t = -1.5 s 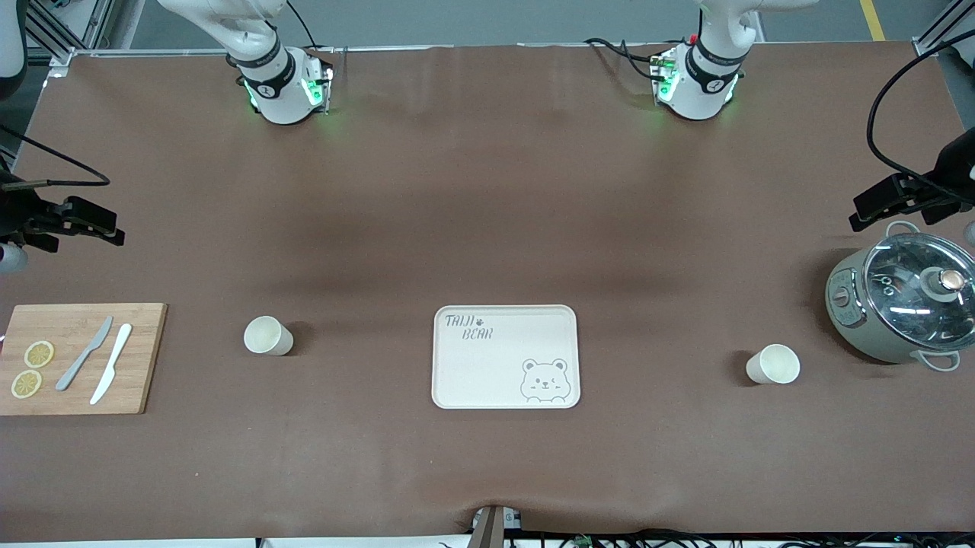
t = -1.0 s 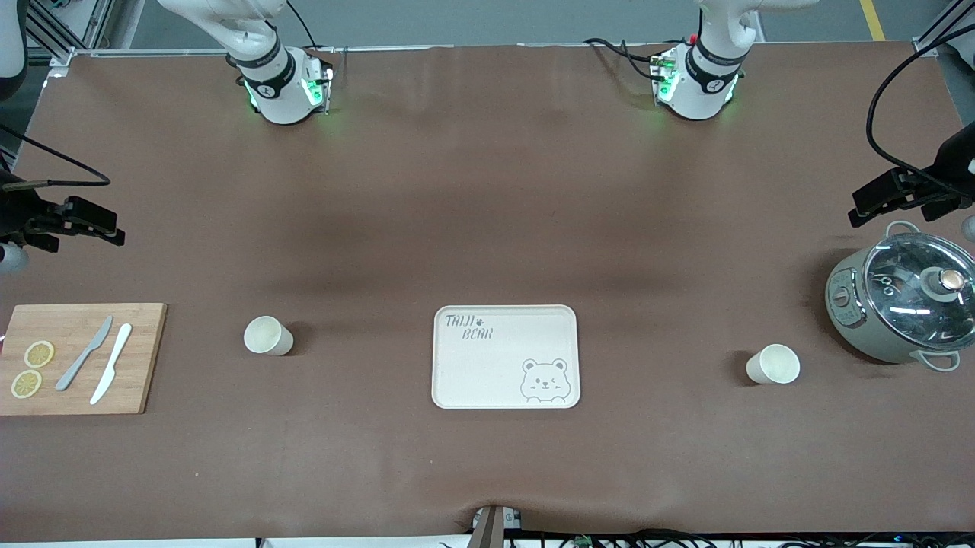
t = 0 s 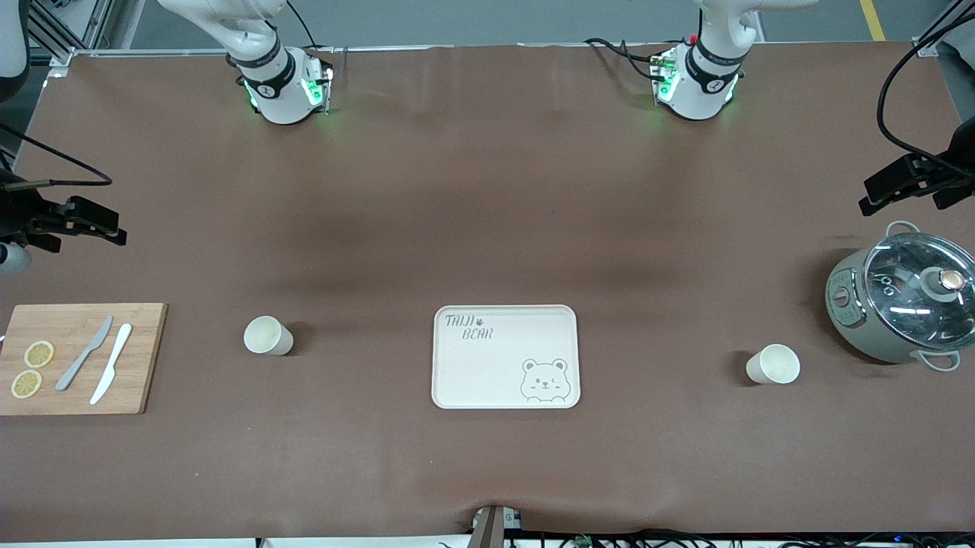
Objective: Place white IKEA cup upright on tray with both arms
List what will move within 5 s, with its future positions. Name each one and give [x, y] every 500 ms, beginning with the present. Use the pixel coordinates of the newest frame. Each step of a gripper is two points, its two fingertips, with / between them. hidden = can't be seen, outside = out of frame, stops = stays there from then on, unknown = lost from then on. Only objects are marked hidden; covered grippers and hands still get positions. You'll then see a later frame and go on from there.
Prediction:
robot's left gripper: [865, 211]/[933, 204] [863, 212]/[931, 205] [861, 212]/[928, 206] [851, 229]/[913, 221] [851, 262]/[907, 253] [842, 298]/[893, 290] [819, 328]/[866, 320] [804, 348]/[849, 342] [795, 364]/[839, 357] [782, 366]/[824, 360] [780, 367]/[812, 362]
robot's right gripper: [63, 246]/[123, 239] [64, 246]/[124, 239] [64, 246]/[124, 239] [66, 247]/[126, 239] [77, 247]/[136, 239] [122, 298]/[176, 285] [151, 337]/[198, 321] [194, 352]/[237, 331] [205, 375]/[239, 339] [208, 383]/[237, 344] [218, 386]/[245, 348]

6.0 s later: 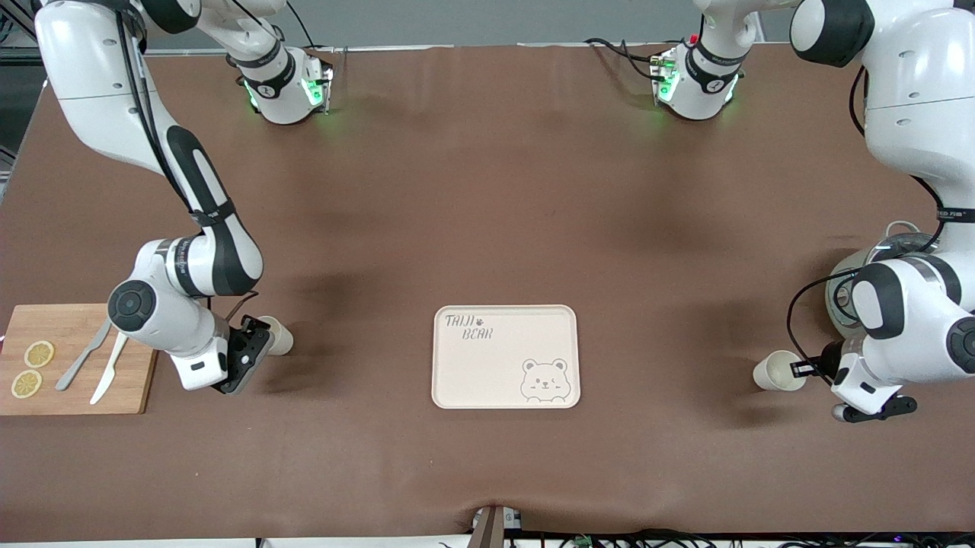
white cup: [268, 336] [268, 337] [270, 342] [270, 341] [272, 336] [286, 327] [354, 325] [428, 324] [456, 328] [466, 334] [468, 341]
white cup: [780, 371] [794, 373] [766, 367] [719, 364] [646, 349] [597, 344] [576, 346] [558, 348] [552, 348] stops
robot's left gripper: [796, 369]/[798, 369] [814, 370]/[815, 370] [783, 363]/[785, 363] [733, 357]/[734, 357] [659, 341]/[660, 340] [605, 334]/[606, 333] [575, 341]/[576, 340] [563, 338]/[564, 337] [556, 342]/[567, 332] [545, 352]/[577, 327] [558, 356]/[593, 331]
robot's right gripper: [242, 381]/[267, 343] [248, 377]/[269, 345] [262, 362]/[265, 358] [263, 358]/[264, 356] [262, 351]/[263, 349] [270, 338]/[271, 337] [338, 319]/[340, 319] [421, 321]/[423, 321] [447, 334]/[449, 334] [453, 338]/[455, 338] [453, 342]/[455, 342]

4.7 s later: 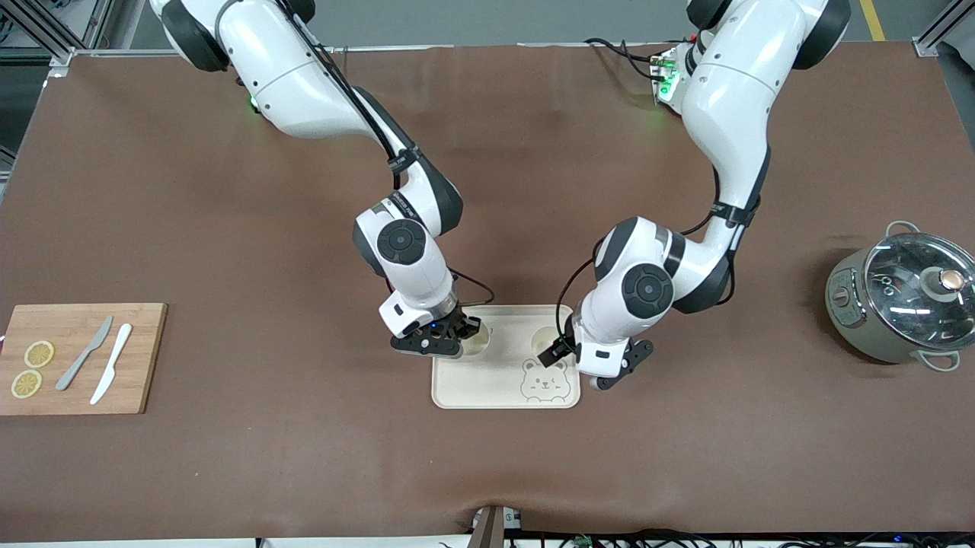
robot's left gripper: [547, 356]/[579, 331] [574, 353]/[611, 328] [644, 339]/[687, 318] [719, 329]/[767, 313] [802, 310]/[857, 303] [849, 297]/[907, 289] [863, 283]/[923, 276] [867, 266]/[928, 258] [880, 244]/[945, 236] [890, 233]/[956, 225] [895, 233]/[962, 224]
robot's right gripper: [456, 340]/[458, 340] [452, 343]/[454, 343] [453, 343]/[455, 343] [435, 344]/[465, 348] [419, 334]/[463, 339] [384, 293]/[434, 298] [313, 238]/[370, 241] [200, 213]/[262, 211] [94, 234]/[155, 227] [67, 240]/[127, 232] [76, 229]/[136, 221]

